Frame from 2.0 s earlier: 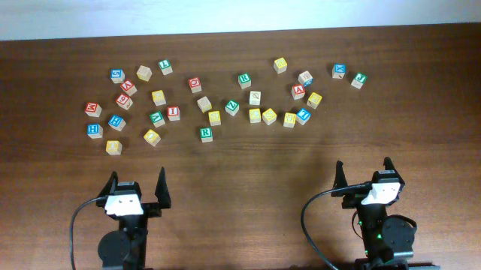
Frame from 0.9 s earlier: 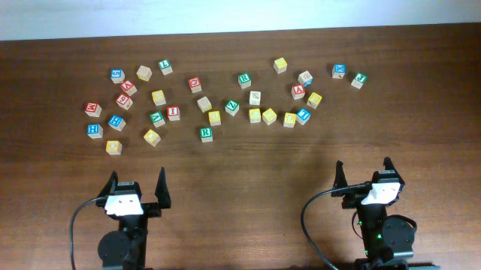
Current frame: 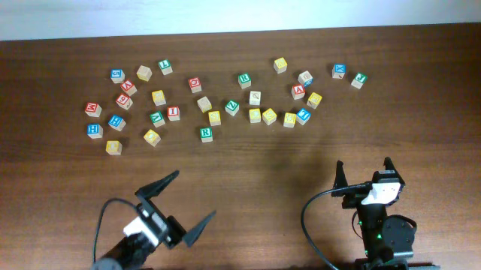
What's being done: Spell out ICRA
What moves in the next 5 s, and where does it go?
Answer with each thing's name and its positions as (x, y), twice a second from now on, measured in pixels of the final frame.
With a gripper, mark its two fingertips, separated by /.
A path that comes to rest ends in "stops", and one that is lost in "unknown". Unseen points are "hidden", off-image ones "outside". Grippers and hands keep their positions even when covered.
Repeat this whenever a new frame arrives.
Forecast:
red letter I block: (174, 113) (174, 113) (174, 113) hidden hidden (174, 113) (174, 113) (174, 113) (175, 113) (180, 112) (192, 133)
robot's left gripper: (179, 173)/(211, 208) (142, 184)/(192, 228) (192, 117)/(210, 153) (180, 119)/(219, 126) (161, 122)/(201, 122) (159, 113)/(189, 109) (165, 113)/(188, 109) (168, 112)/(185, 109) (171, 114)/(182, 112) (177, 106)/(183, 105) (167, 118)/(174, 116)

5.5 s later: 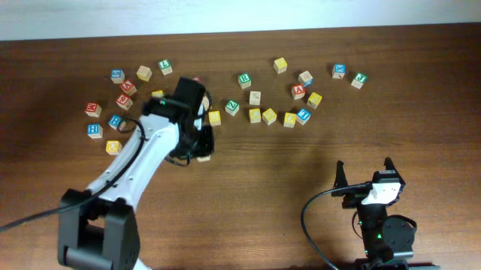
red letter I block: (203, 154) (216, 177) hidden hidden hidden hidden (216, 174) stops
robot's left gripper: (201, 153)/(207, 152) (212, 177)/(218, 176) (212, 175)/(218, 174) (209, 175)/(221, 174) (212, 173)/(220, 173) (204, 172)/(224, 170) (129, 137)/(163, 117) (127, 149)/(162, 129) (128, 149)/(163, 129) (144, 147)/(181, 131) (149, 142)/(185, 127)

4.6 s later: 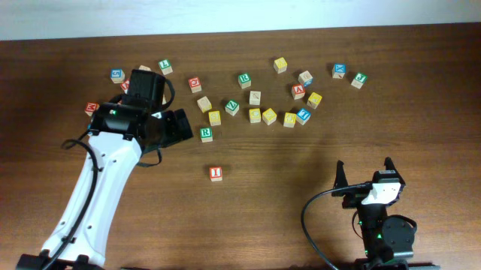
robot's left gripper: (148, 145)/(185, 130) (149, 144)/(186, 129) (154, 136)/(189, 122) (164, 132)/(198, 118) (177, 123)/(211, 112) (143, 133)/(175, 116) (88, 182)/(117, 152) (90, 191)/(120, 160) stops
robot's right gripper: (340, 162)/(380, 160) (340, 162)/(380, 160) (340, 162)/(380, 160) (340, 162)/(380, 160) (340, 162)/(380, 160) (340, 162)/(380, 160) (344, 161)/(384, 160) (304, 192)/(321, 168) (332, 194)/(346, 158) (283, 119)/(300, 99) (233, 113)/(262, 102)

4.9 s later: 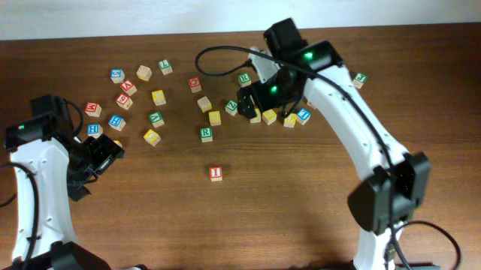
yellow letter C block: (255, 116) (255, 116) (255, 116) (254, 117) (253, 117) (249, 119) (252, 151) (234, 170) (236, 173) stops
robot's right gripper: (239, 111)/(269, 99) (237, 113)/(261, 108) (234, 117)/(256, 111) (243, 121)/(258, 117) (245, 116)/(258, 114) (243, 119)/(250, 118) (246, 156)/(252, 155) (229, 169)/(234, 168) (230, 176)/(237, 175) (227, 163)/(242, 160) (221, 74)/(250, 66)

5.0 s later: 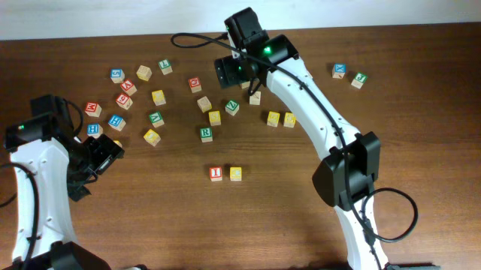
green letter R block: (244, 80) hidden hidden hidden hidden (267, 149) (249, 158) (262, 160) (287, 154) hidden hidden
robot's right gripper: (221, 74)/(250, 66) (237, 79)/(258, 73) (236, 84)/(251, 80) (236, 82)/(243, 79) (247, 85)/(252, 83) (262, 142)/(268, 140) (243, 158)/(249, 156) (259, 157)/(265, 156) (280, 151)/(287, 150) (251, 168)/(258, 167) (250, 172)/(259, 172)

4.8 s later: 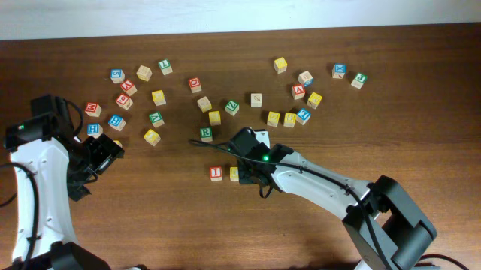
robot's left gripper: (91, 191)/(120, 160) (91, 191)/(120, 160) (91, 191)/(120, 160) (91, 191)/(120, 160) (91, 191)/(120, 160) (91, 191)/(120, 160) (91, 191)/(120, 160) (90, 191)/(119, 160) (84, 190)/(114, 160) (135, 152)/(164, 131) (63, 177)/(93, 147)
robot's right gripper: (251, 170)/(258, 170) (249, 172)/(257, 172) (245, 174)/(259, 173) (241, 141)/(261, 139) (273, 132)/(308, 138) (293, 117)/(326, 128) (300, 123)/(332, 135) (323, 122)/(354, 140) stops

